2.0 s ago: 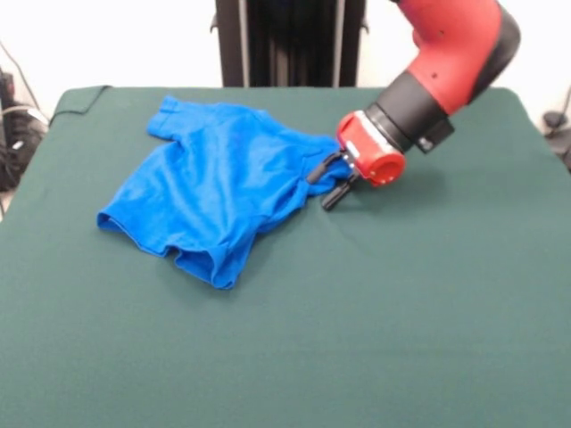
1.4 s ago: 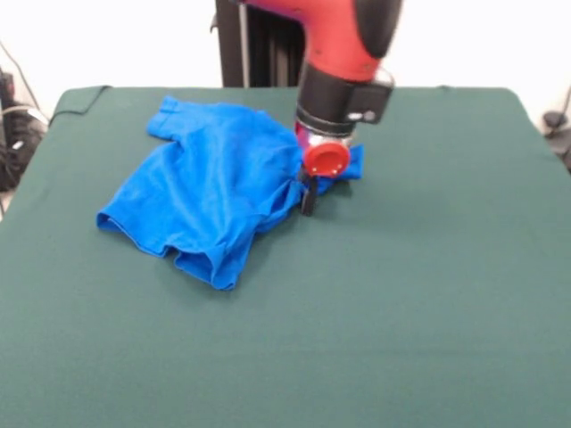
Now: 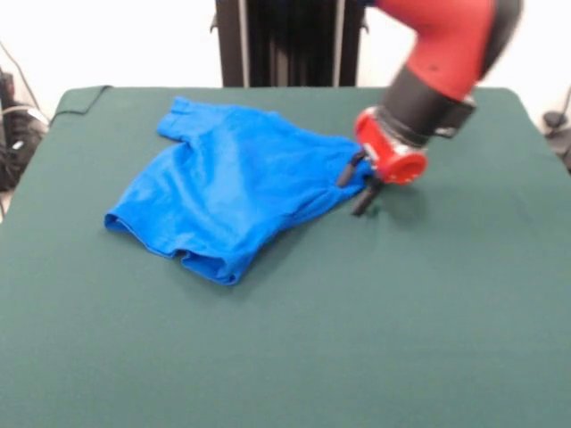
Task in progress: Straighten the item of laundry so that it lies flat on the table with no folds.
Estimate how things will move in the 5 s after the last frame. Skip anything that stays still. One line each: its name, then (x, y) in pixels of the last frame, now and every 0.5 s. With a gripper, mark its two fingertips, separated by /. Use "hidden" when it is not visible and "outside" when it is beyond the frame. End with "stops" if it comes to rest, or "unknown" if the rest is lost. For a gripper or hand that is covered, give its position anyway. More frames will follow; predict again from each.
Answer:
blue T-shirt: (238, 183) (255, 183) (262, 183) (266, 183) (275, 183) (294, 182) (306, 182) (312, 181) (312, 181) (303, 177) (304, 175)
gripper: (348, 210)/(336, 190) (367, 204)/(358, 185) (374, 203)/(365, 185) (378, 202)/(371, 184) (384, 202)/(378, 185) (399, 200)/(392, 183) (421, 191)/(412, 173) (421, 191)/(411, 172) (417, 189)/(407, 169) (372, 124)/(368, 102) (351, 81)/(350, 56)

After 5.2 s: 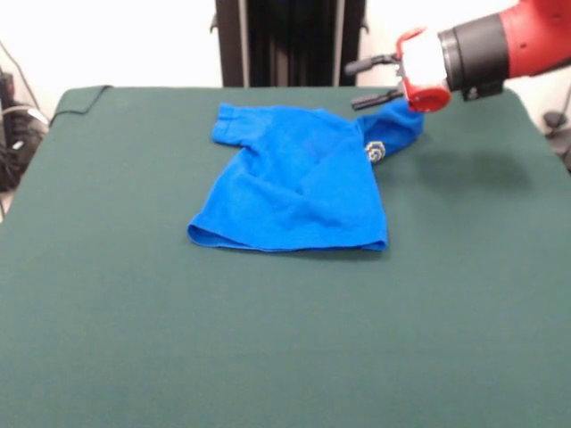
blue T-shirt: (304, 175) (304, 175) (304, 175) (302, 174) (302, 174) (302, 174) (302, 174) (295, 177) (285, 183) (275, 190) (275, 190)
gripper: (349, 100)/(345, 75) (337, 130)/(329, 105) (276, 147)/(270, 121) (216, 161)/(212, 135) (205, 184)/(200, 158) (223, 191)/(215, 165) (232, 208)/(222, 183) (212, 243)/(204, 220) (196, 250)/(186, 228) (168, 258)/(153, 234) (136, 259)/(116, 235)

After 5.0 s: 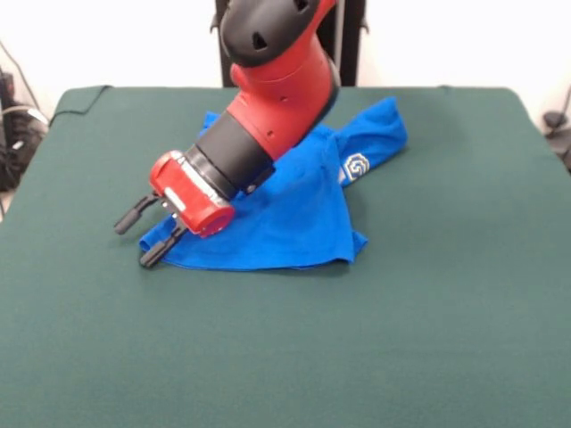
blue T-shirt: (275, 190) (275, 190) (275, 190) (275, 190) (275, 190) (275, 190) (275, 190) (273, 191) (268, 197) (258, 214) (258, 216)
gripper: (138, 259)/(119, 234) (109, 265)/(88, 241) (91, 256)/(70, 233) (87, 236)/(79, 216) (152, 237)/(146, 217) (244, 235)/(234, 214) (309, 233)/(299, 210) (305, 242)/(298, 218) (293, 258)/(288, 237) (252, 284)/(253, 266) (255, 288)/(251, 271)

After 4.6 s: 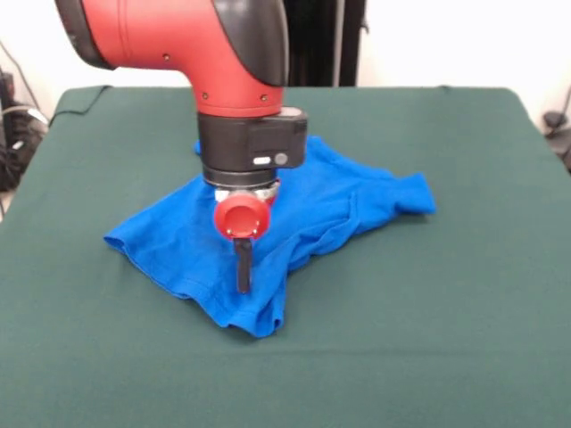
gripper: (244, 288)/(246, 270) (264, 284)/(257, 268) (286, 206)/(273, 185) (260, 143)/(248, 122) (210, 135)/(205, 113) (254, 153)/(247, 130) (326, 176)/(317, 152) (331, 194)/(325, 170) (320, 197)/(317, 175) (280, 174)/(286, 155) (256, 147)/(268, 131)

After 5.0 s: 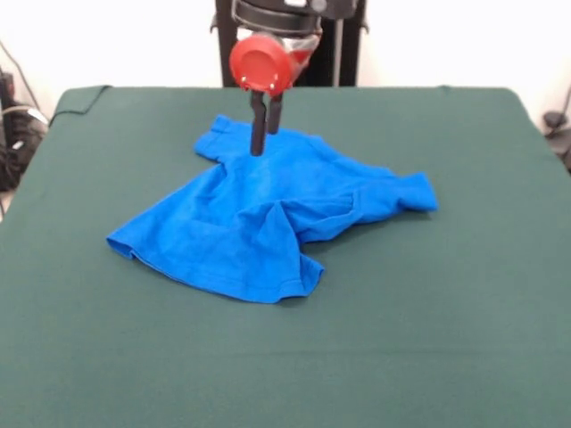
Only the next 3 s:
gripper: (256, 147)/(268, 131) (335, 158)/(334, 141) (378, 175)/(371, 153) (320, 181)/(318, 158) (316, 200)/(316, 179) (335, 161)/(339, 144) (376, 150)/(379, 132)

